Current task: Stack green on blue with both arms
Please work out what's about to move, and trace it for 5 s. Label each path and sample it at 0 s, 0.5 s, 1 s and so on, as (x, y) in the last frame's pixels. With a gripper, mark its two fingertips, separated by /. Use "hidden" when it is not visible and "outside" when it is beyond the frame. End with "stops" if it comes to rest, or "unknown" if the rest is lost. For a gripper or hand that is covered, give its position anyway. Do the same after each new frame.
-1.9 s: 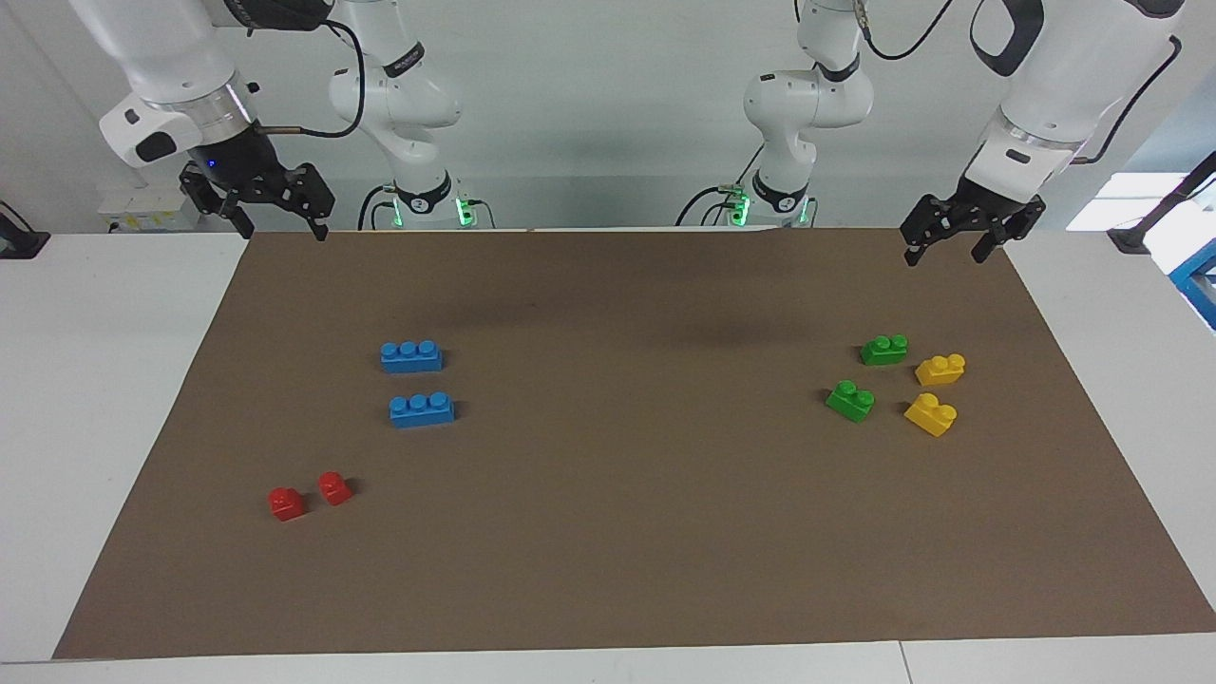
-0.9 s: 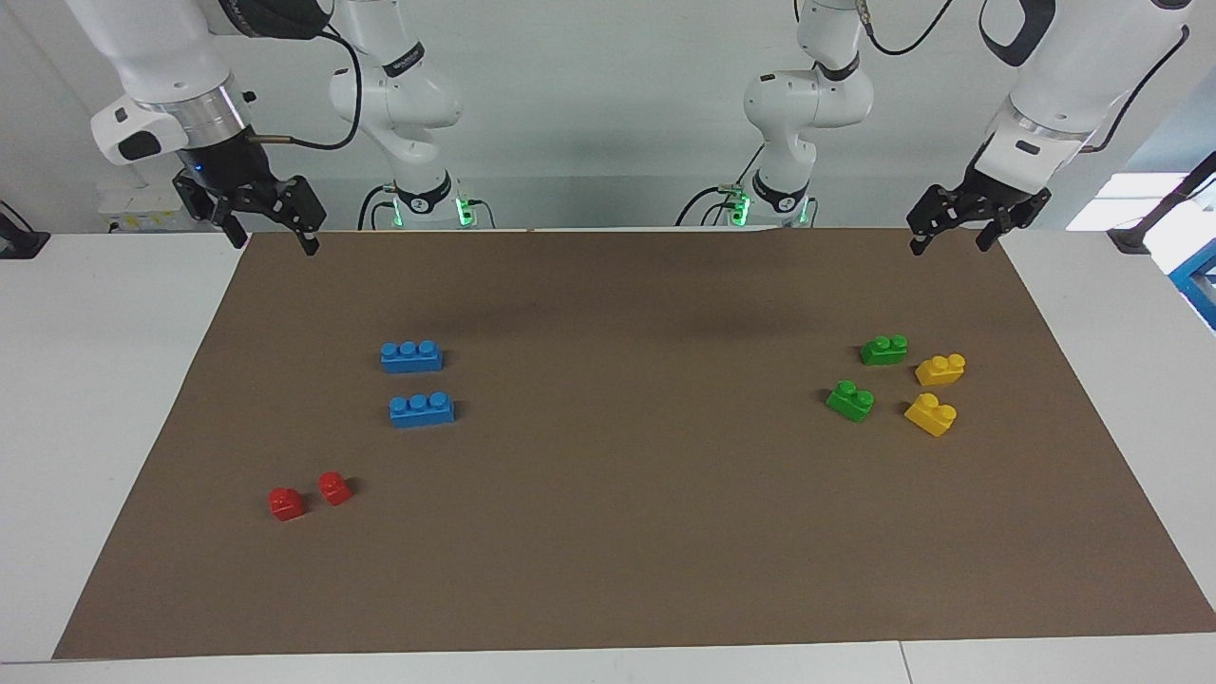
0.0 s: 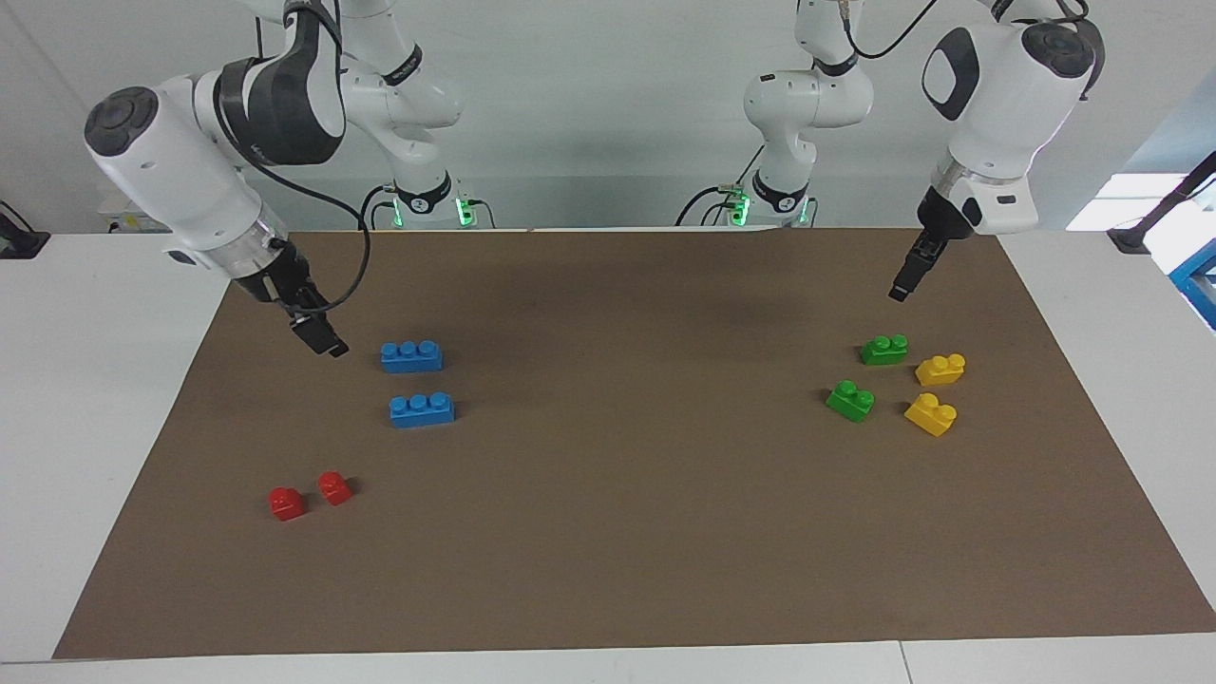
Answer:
long blue brick: (422, 408) (422, 408) (422, 408) (422, 408) (422, 408) (422, 408) (422, 408) (427, 406) (464, 387) (534, 368) (586, 367)
small green brick: (849, 401) (849, 401) (849, 401) (849, 401) (849, 401) (849, 401) (849, 401) (851, 402) (847, 396) (815, 370) (758, 346)
robot's left gripper: (899, 297)/(921, 263) (872, 320)/(895, 286) (860, 368)/(878, 331) (858, 405)/(871, 367) (852, 422)/(864, 384) (852, 426)/(864, 388) (854, 420)/(859, 404) (855, 420)/(859, 406) (863, 414)/(867, 399) (830, 391)/(829, 373) (767, 360)/(761, 343)
robot's right gripper: (326, 313)/(343, 352) (358, 356)/(365, 399) (379, 368)/(376, 414) (391, 369)/(389, 418) (400, 381)/(400, 428) (406, 386)/(404, 432) (407, 390)/(407, 431) (417, 402)/(418, 420) (443, 389)/(444, 406) (529, 356)/(531, 374) (588, 358)/(587, 375)

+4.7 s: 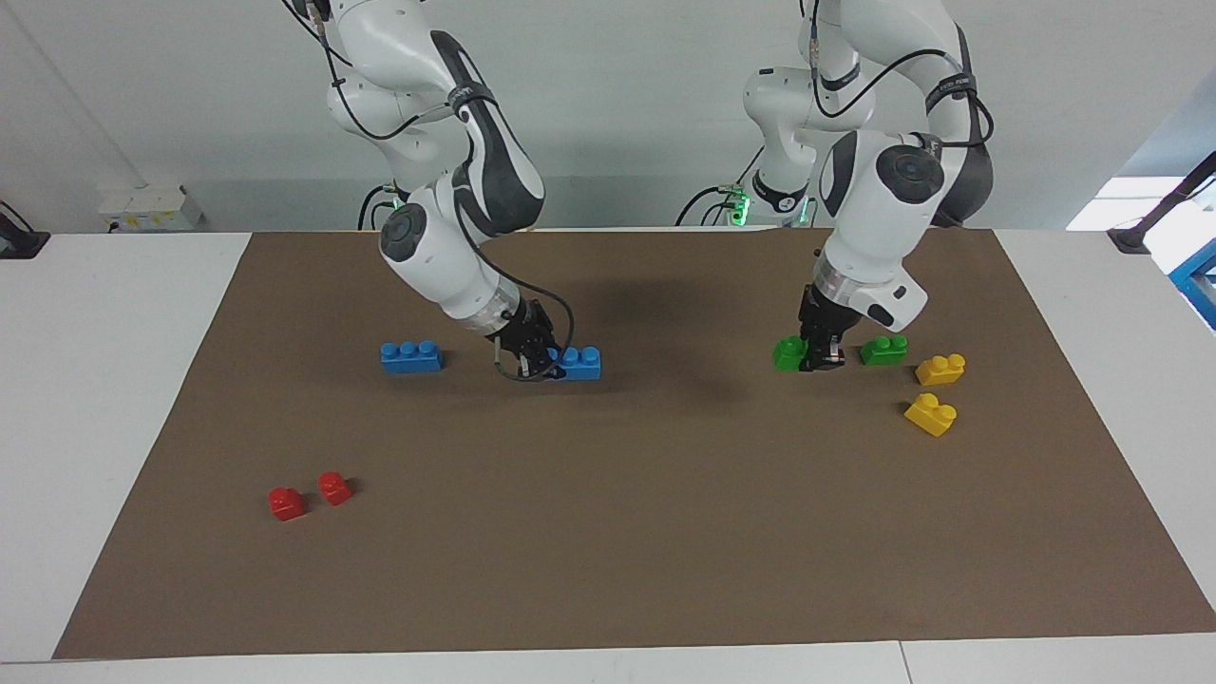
long blue brick: (572, 363) (597, 367) (617, 362) (627, 361) stops
small green brick: (794, 353) (726, 340) (669, 332) (641, 332) (636, 338) (636, 347) stops
robot's left gripper: (808, 370)/(804, 353) (743, 354)/(737, 337) (677, 344)/(672, 328) (652, 346)/(648, 330) (648, 353)/(644, 338) (645, 362)/(641, 347) (644, 365)/(641, 351) (648, 372)/(644, 347) (687, 368)/(683, 327) (754, 367)/(758, 325) (845, 348)/(864, 310)
robot's right gripper: (561, 358)/(562, 375) (587, 361)/(586, 378) (614, 353)/(615, 369) (620, 356)/(621, 371) (620, 358)/(621, 373) (620, 359)/(620, 374) (620, 359)/(620, 374) (620, 359)/(620, 374) (615, 354)/(615, 381) (607, 349)/(606, 390) (553, 360)/(549, 404)

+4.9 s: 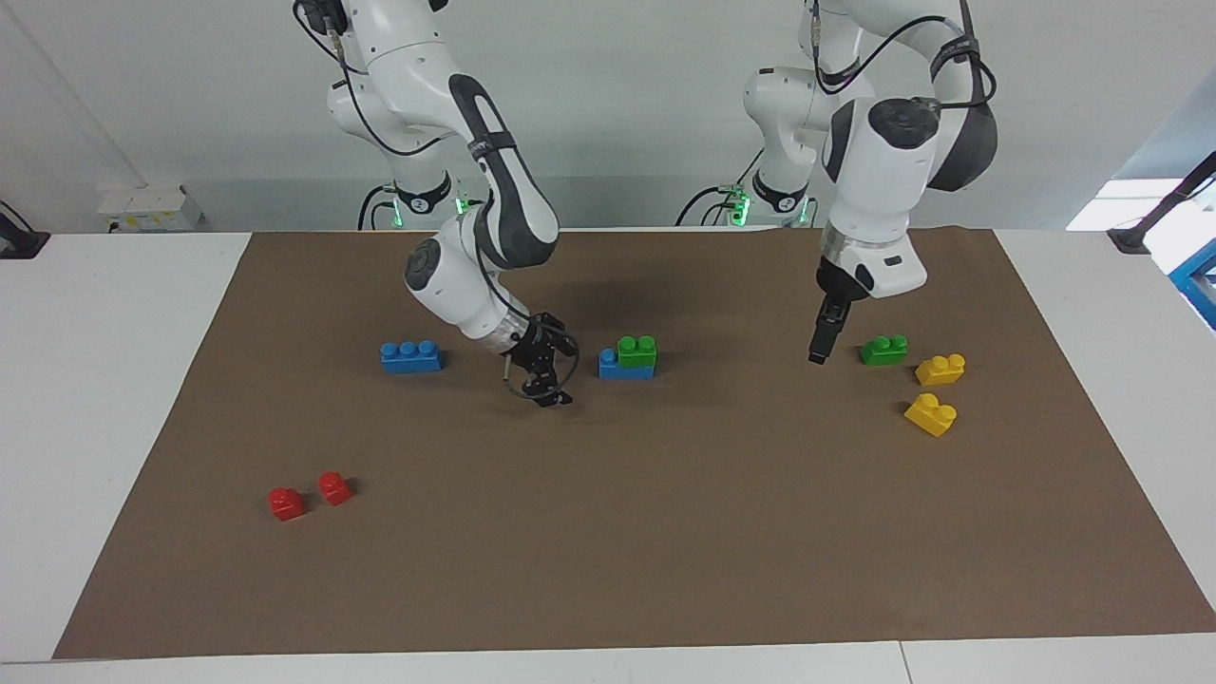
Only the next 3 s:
robot's left gripper: (821, 360)/(835, 320) (899, 313)/(937, 284) (925, 277)/(978, 263) (935, 251)/(989, 237) stops
robot's right gripper: (572, 357)/(569, 401) (477, 363)/(479, 408) (403, 355)/(423, 392) (359, 329)/(402, 348) (314, 254)/(374, 260) (287, 230)/(354, 231) (275, 252)/(344, 253)

